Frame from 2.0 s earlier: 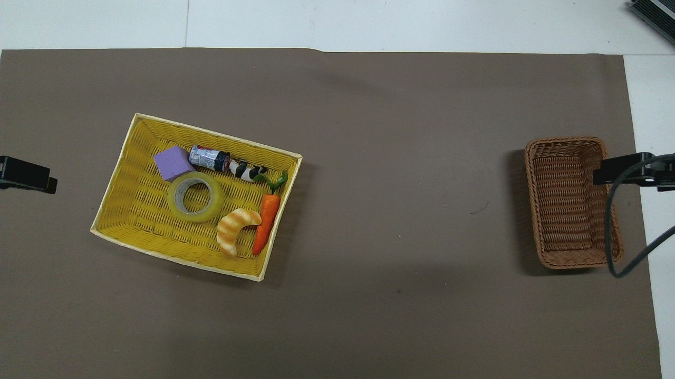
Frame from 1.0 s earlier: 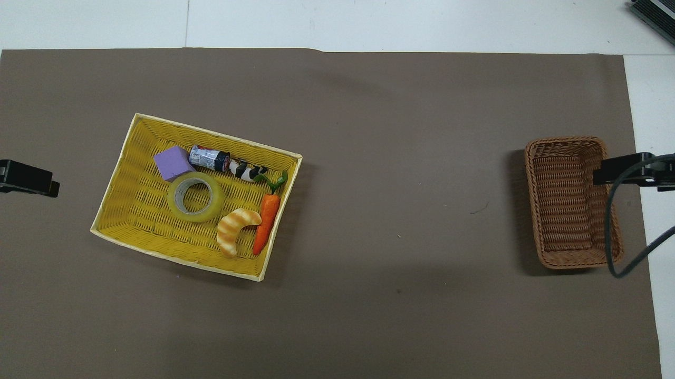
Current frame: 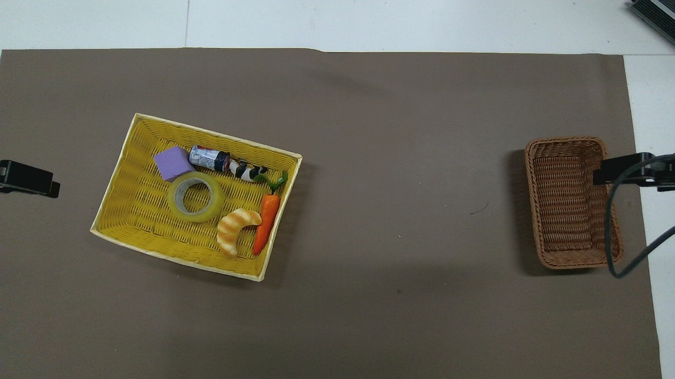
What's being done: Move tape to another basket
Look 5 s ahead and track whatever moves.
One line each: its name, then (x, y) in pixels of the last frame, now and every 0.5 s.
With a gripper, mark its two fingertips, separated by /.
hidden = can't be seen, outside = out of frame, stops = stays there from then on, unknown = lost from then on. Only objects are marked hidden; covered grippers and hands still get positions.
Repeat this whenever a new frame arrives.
yellow tape roll: (196, 197) (196, 197) (196, 197) (196, 197) (196, 197) (196, 197) (196, 197) (196, 197) (196, 197) (192, 196) (178, 191)
robot's left gripper: (51, 189)/outside (52, 190)/outside (48, 192)/outside (24, 196)/outside (7, 197)/outside (92, 193)/(42, 181) (150, 199)/(106, 189) (196, 197)/(156, 192) (194, 196)/(155, 193) (183, 201)/(173, 201) (162, 192)/(152, 192)

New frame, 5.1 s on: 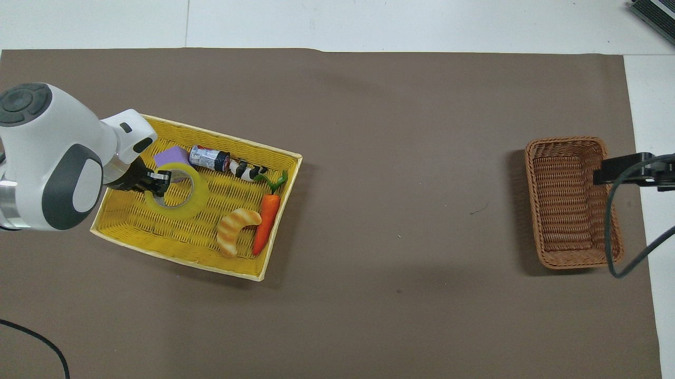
yellow tape roll: (176, 191) (151, 179) (149, 181) (212, 186) (317, 178) (385, 203) (420, 212) (435, 201) (432, 200) (500, 176) (560, 163)
robot's left gripper: (160, 190)/(150, 190) (132, 179)/(120, 179) (129, 182)/(116, 183) (197, 192)/(185, 195) (296, 184)/(285, 188) (369, 214)/(358, 217) (401, 221)/(390, 226) (414, 209)/(403, 217) (400, 179)/(359, 213) (305, 164)/(265, 199) (181, 153)/(139, 179)
robot's right gripper: (659, 183)/(598, 177) (659, 183)/(598, 177) (659, 183)/(598, 177) (648, 181)/(587, 178) (553, 185)/(503, 185) (480, 194)/(436, 185) (466, 197)/(426, 188) (459, 192)/(434, 187) (457, 196)/(434, 191) (504, 183)/(502, 183) (566, 166)/(564, 165)

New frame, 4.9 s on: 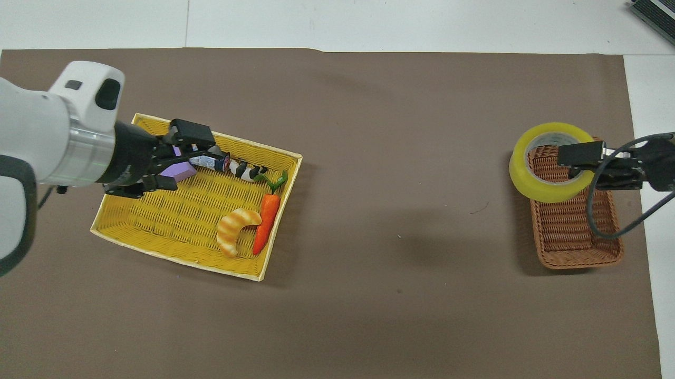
yellow tape roll: (553, 162) (578, 167) (592, 181) (581, 192) (571, 194) (573, 192) stops
robot's left gripper: (220, 152)/(179, 182) (113, 160)/(63, 176) (69, 170)/(12, 170) (59, 166)/outside (55, 175)/outside (54, 186)/outside (49, 187)/outside (47, 187)/outside (47, 187)/outside (46, 185)/outside (42, 180)/outside
robot's right gripper: (554, 173)/(552, 172) (587, 169)/(585, 168) (600, 186)/(599, 186) (585, 191)/(583, 191) (584, 191)/(572, 193) (599, 187)/(575, 191) (623, 159)/(595, 162) (614, 143)/(576, 144) (580, 154)/(534, 151) (546, 170)/(497, 158) (646, 175)/(588, 157)

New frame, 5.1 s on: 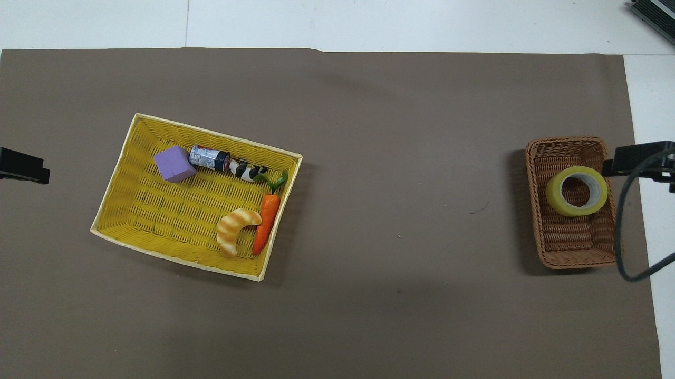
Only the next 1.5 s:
robot's right gripper: (672, 185)/(609, 170) (668, 193)/(604, 179) (658, 200)/(596, 187) (654, 208)/(592, 197)

